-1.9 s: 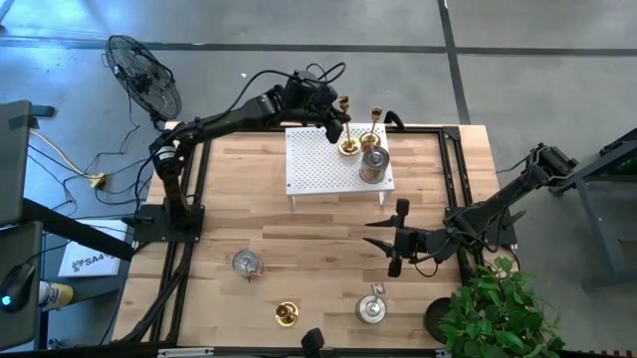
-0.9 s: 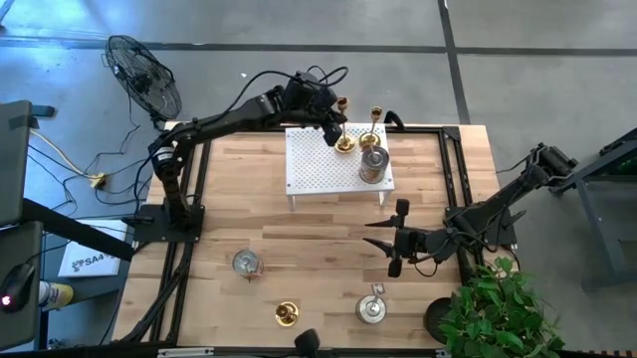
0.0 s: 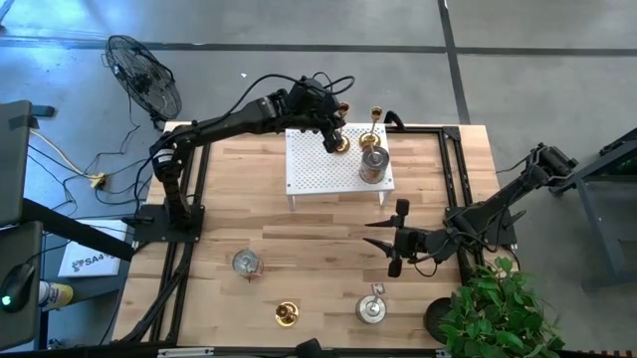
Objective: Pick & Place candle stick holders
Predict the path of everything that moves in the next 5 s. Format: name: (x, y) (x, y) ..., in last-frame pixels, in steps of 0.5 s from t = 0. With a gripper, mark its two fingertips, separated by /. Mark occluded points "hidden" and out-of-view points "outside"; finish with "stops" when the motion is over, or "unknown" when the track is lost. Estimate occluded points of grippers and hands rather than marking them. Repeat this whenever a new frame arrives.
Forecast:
robot's left gripper: (344, 121)/(344, 122) (344, 121)/(344, 122) (342, 119)/(345, 125) (340, 120)/(344, 128) (325, 122)/(333, 133) (287, 140)/(294, 152) (276, 151)/(284, 164) (266, 140)/(275, 156) (266, 140)/(276, 157) (256, 135)/(271, 160) (256, 173)/(266, 201)

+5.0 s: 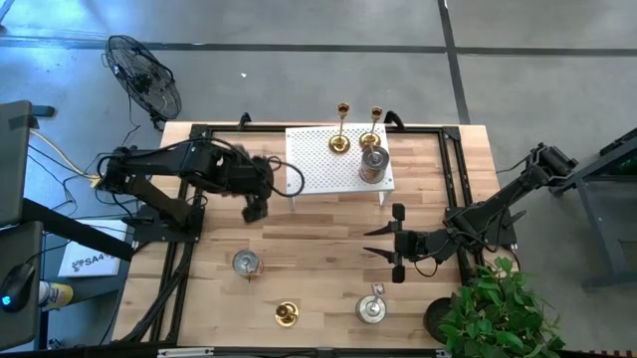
robot's left gripper: (256, 173)/(266, 201) (246, 212)/(259, 236) (229, 232)/(246, 253) (238, 240)/(255, 261) (237, 249)/(254, 270) (240, 252)/(256, 274) (236, 251)/(251, 273) (239, 253)/(254, 275) (240, 253)/(255, 275) (244, 254)/(259, 275) (246, 253)/(261, 275)

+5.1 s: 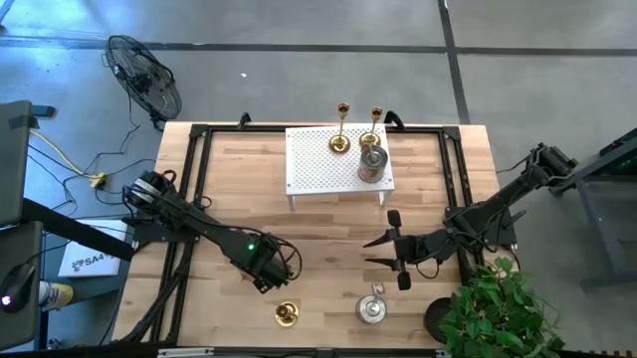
robot's left gripper: (246, 253)/(261, 275) (246, 253)/(262, 274) (248, 254)/(263, 276) (238, 238)/(253, 261) (241, 240)/(255, 263) (246, 240)/(259, 264) (253, 240)/(267, 264) (281, 255)/(294, 279) (283, 256)/(291, 283) (277, 253)/(287, 279) (281, 253)/(294, 278)

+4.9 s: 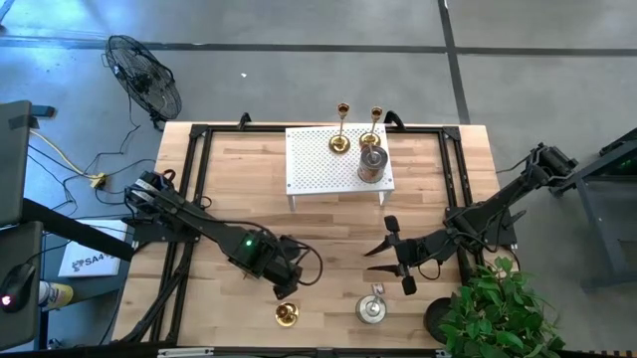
robot's left gripper: (278, 253)/(291, 279) (270, 258)/(285, 282) (245, 241)/(264, 261) (244, 244)/(264, 264) (240, 251)/(261, 270) (245, 256)/(265, 276) (248, 257)/(268, 276) (243, 255)/(262, 275) (243, 250)/(262, 270) (245, 253)/(265, 272) (240, 251)/(259, 270)

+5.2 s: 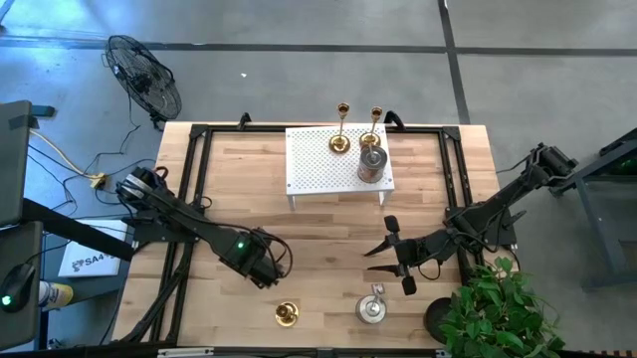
orange can with silver lid: hidden hidden hidden hidden (252, 267) (259, 260) (270, 247) (283, 237) (297, 228) (312, 220) (312, 218)
robot's left gripper: (240, 250)/(259, 270) (242, 249)/(260, 269) (246, 254)/(261, 270) (248, 255)/(264, 271) (248, 259)/(264, 276) (252, 259)/(267, 276) (254, 242)/(270, 261) (274, 222)/(288, 247) (290, 204)/(300, 231) (298, 203)/(307, 229) (298, 201)/(310, 226)

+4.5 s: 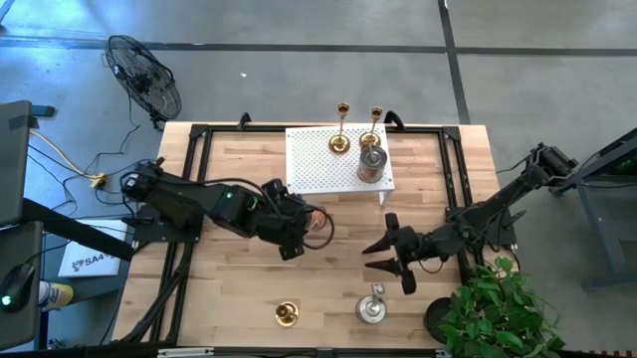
robot's right gripper: (365, 266)/(362, 254) (364, 265)/(361, 253) (364, 266)/(361, 254) (369, 274)/(364, 262) (367, 272)/(363, 261) (367, 269)/(362, 256) (367, 270)/(361, 249) (367, 271)/(359, 241) (371, 280)/(360, 249) (372, 281)/(360, 250) (359, 247)/(362, 213)

